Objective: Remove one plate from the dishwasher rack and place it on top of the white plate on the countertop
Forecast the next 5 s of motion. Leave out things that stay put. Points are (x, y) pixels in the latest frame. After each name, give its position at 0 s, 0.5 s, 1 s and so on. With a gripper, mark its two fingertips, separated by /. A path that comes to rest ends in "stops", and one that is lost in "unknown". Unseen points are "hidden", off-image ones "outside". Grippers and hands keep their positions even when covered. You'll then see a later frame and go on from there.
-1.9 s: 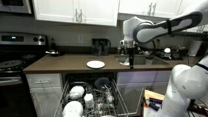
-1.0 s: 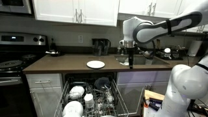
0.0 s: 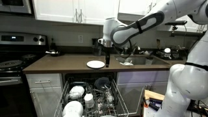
gripper: (108, 61)/(107, 67) (97, 66)/(97, 71) (91, 72)/(92, 78) (91, 73)/(92, 79) (88, 81)/(87, 88) (86, 93)/(85, 100) (90, 99)/(89, 106) (92, 102)/(91, 109) (93, 102)/(91, 109) (94, 107)/(93, 114) (94, 109)/(93, 116)

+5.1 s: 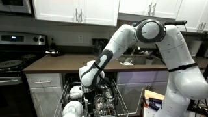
gripper: (94, 109)/(93, 116) (95, 111)/outside (96, 113)/outside (96, 113)/outside (97, 112)/outside (98, 112)/outside (98, 113)/outside (99, 114)/outside (100, 112)/outside (102, 112)/outside (102, 111)/outside

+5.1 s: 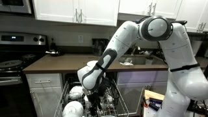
gripper: (101, 109)/outside (99, 106)/(96, 115) (97, 106)/(94, 115) (95, 108)/(92, 116) (95, 110)/outside (95, 111)/outside (95, 112)/outside (96, 112)/outside (97, 112)/outside stops

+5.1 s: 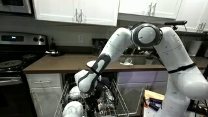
gripper: (98, 112)/outside (100, 116)/outside (102, 116)/outside (102, 116)/outside (102, 115)/(101, 116) (102, 115)/(101, 116) (101, 113)/(101, 114) (101, 109)/(101, 110) (103, 106)/(103, 107) (102, 104)/(101, 108) (100, 103)/(99, 110)

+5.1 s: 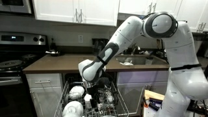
gripper: (99, 103)/(97, 111) (97, 105)/(95, 112) (96, 106)/(94, 114) (95, 108)/(93, 116) (95, 110)/outside (97, 112)/outside (98, 111)/outside (98, 111)/outside (100, 113)/outside (101, 115)/(101, 116) (101, 115)/(101, 116)

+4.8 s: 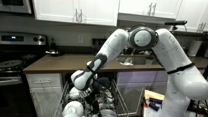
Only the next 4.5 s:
gripper: (101, 115)/(101, 116) (101, 115)/(101, 116) (101, 113)/outside (101, 115)/(101, 116) (101, 114)/outside (101, 114)/outside (100, 115)/(100, 116) (99, 114)/(99, 115) stops

